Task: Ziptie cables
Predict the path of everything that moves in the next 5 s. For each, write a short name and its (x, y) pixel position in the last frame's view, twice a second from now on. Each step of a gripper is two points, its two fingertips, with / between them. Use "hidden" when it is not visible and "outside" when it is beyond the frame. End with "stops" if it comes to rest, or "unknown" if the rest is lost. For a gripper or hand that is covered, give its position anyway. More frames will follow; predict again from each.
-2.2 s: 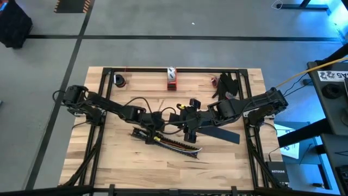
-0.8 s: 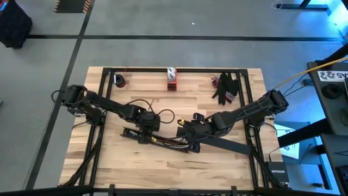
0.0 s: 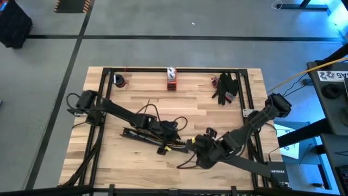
flat black duct cover: (234, 160) (234, 162) (234, 164) (233, 164) (229, 163) (219, 158) (219, 161) (216, 160) stops
bundle of coloured cables: (160, 140) (160, 140) (160, 140) (159, 140) (159, 140) (157, 140) (157, 140) (157, 140) (154, 141) stops
black zip tie: (145, 115) (144, 115) (142, 117) (143, 116) (143, 116) (141, 116) (140, 118) (141, 118) (137, 118) stops
robot's left gripper: (180, 140)/(176, 150) (182, 139)/(180, 149) (182, 140)/(179, 150) (183, 143)/(180, 153) (183, 144)/(180, 152) (179, 146)/(177, 153) (180, 144)/(179, 151) (180, 148)/(178, 155) (177, 146)/(175, 155) (181, 143)/(179, 153) (176, 141)/(175, 150)
robot's right gripper: (198, 155)/(201, 147) (196, 158)/(199, 149) (195, 160)/(198, 151) (194, 160)/(197, 151) (193, 159)/(195, 151) (187, 155)/(190, 146) (189, 156)/(192, 148) (189, 155)/(191, 147) (187, 156)/(189, 148) stops

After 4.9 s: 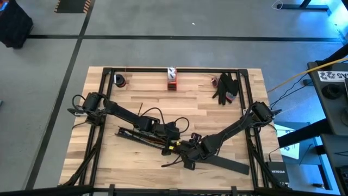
black slotted cable duct: (150, 142) (147, 142) (146, 142) (146, 142) (145, 143) stops
flat black duct cover: (215, 160) (210, 159) (210, 159) (210, 159) (209, 159) (209, 160) (207, 161) (204, 160) (202, 159) stops
bundle of coloured cables: (153, 141) (151, 141) (150, 141) (150, 142) (149, 142) stops
robot's left gripper: (177, 140)/(176, 150) (176, 140)/(175, 150) (167, 142)/(164, 151) (169, 144)/(166, 152) (169, 147)/(166, 154) (169, 148)/(166, 157) (170, 149)/(168, 156) (173, 147)/(170, 156) (174, 145)/(171, 154) (166, 144)/(165, 153) (165, 140)/(164, 149)
robot's right gripper: (186, 156)/(188, 148) (181, 154)/(184, 146) (181, 154)/(184, 146) (181, 155)/(183, 147) (181, 156)/(183, 148) (179, 157)/(181, 149) (178, 157)/(180, 149) (174, 156)/(177, 148) stops

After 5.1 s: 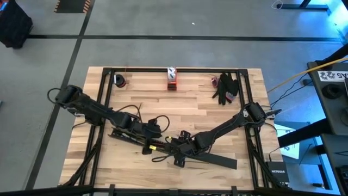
flat black duct cover: (202, 157) (202, 157) (202, 157) (198, 158) (195, 160) (195, 160) (195, 159) (194, 158) (189, 156) (188, 154) (188, 154)
robot's left gripper: (162, 138)/(160, 148) (158, 139)/(155, 149) (161, 146)/(157, 155) (163, 149)/(160, 156) (164, 148)/(161, 156) (165, 148)/(161, 157) (153, 144)/(149, 153) (154, 145)/(151, 153) (156, 146)/(154, 154) (159, 144)/(156, 153) (145, 140)/(141, 149)
robot's right gripper: (174, 154)/(176, 146) (174, 154)/(176, 146) (173, 154)/(175, 146) (171, 155)/(174, 147) (164, 155)/(167, 147) (165, 155)/(167, 147) (167, 155)/(169, 147) (167, 155)/(169, 147) (158, 151)/(161, 143) stops

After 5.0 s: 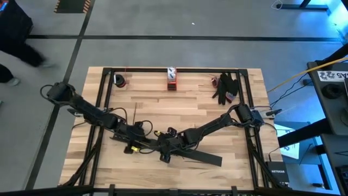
black zip tie: (134, 119) (135, 117) (139, 120) (141, 120) (141, 120) (141, 120) (141, 121) (135, 122) (129, 123) (130, 123) (133, 119)
robot's left gripper: (145, 140)/(141, 149) (147, 141)/(145, 148) (147, 143)/(144, 151) (147, 143)/(145, 150) (148, 144)/(145, 153) (148, 144)/(146, 151) (156, 145)/(153, 155) (148, 140)/(145, 150) (142, 137)/(139, 146) (147, 140)/(144, 149) (149, 143)/(147, 150)

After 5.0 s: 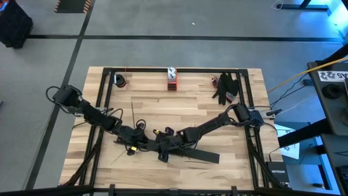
black zip tie: (133, 119) hidden hidden hidden hidden hidden hidden (121, 146) (118, 147) hidden hidden
robot's left gripper: (149, 143)/(147, 150) (153, 141)/(151, 150) (147, 137)/(144, 147) (136, 132)/(134, 142) (141, 135)/(138, 145) (143, 139)/(141, 147) (145, 141)/(142, 149) (145, 141)/(143, 148) (145, 142)/(142, 152) (145, 143)/(143, 151) (150, 145)/(148, 153)

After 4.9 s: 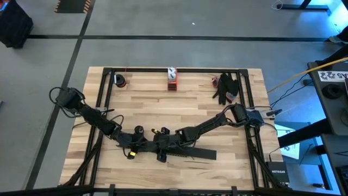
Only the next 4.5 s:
black slotted cable duct: (153, 149) (157, 152) (156, 149) (157, 150) stops
bundle of coloured cables: (157, 148) (162, 151) (160, 149) (161, 149) stops
robot's left gripper: (149, 144)/(147, 152) (156, 146)/(154, 154) (150, 142)/(147, 152) (139, 138)/(137, 148) (141, 141)/(139, 150) (144, 144)/(143, 152) stops

